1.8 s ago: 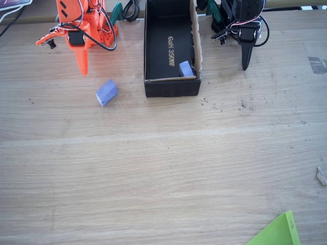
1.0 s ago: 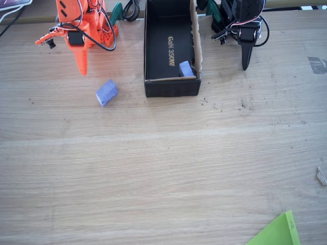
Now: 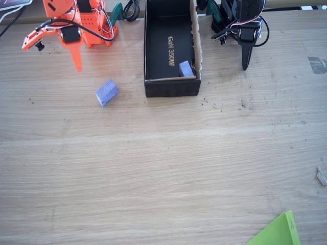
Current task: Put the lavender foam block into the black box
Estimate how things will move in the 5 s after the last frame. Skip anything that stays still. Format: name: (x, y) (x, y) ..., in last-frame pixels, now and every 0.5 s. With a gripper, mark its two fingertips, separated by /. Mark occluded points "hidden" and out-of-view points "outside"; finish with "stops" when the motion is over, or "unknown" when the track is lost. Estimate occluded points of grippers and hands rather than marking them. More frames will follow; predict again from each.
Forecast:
left gripper: (80, 72)/(80, 70) (82, 74)/(81, 72) (84, 77)/(82, 75) (89, 75)/(87, 74) (97, 75)/(96, 74) (103, 82)/(101, 80) (103, 84)/(101, 81) (108, 92)/(99, 81) (114, 100)/(97, 81) (115, 100)/(96, 79) (116, 99)/(95, 78)

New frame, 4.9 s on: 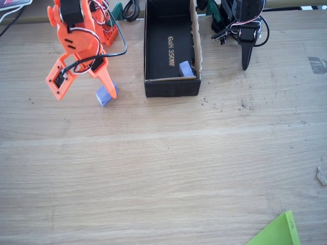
lavender foam block: (107, 93) (107, 93) (107, 93) (107, 93) (106, 93) (104, 91) (95, 81) (82, 65) (82, 62) (109, 48) (154, 26)
left gripper: (115, 98)/(95, 77) (117, 102)/(96, 80) (117, 106)/(97, 83) (118, 110)/(97, 86) (114, 104)/(98, 86) (109, 97)/(99, 86) (99, 86)/(93, 77) (85, 71)/(84, 61) (86, 68)/(85, 59) (114, 52)/(109, 46) (160, 24)/(151, 24)

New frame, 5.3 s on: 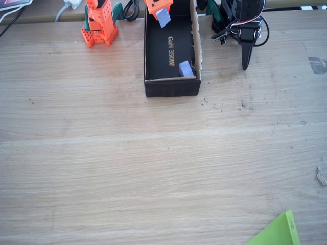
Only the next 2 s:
lavender foam block: (162, 17) (170, 28) (178, 40) (185, 52) (185, 52)
left gripper: (168, 14)/(158, 18) (136, 32)/(130, 34) (105, 50)/(102, 50) (73, 68)/(74, 66) (81, 75)/(82, 73)

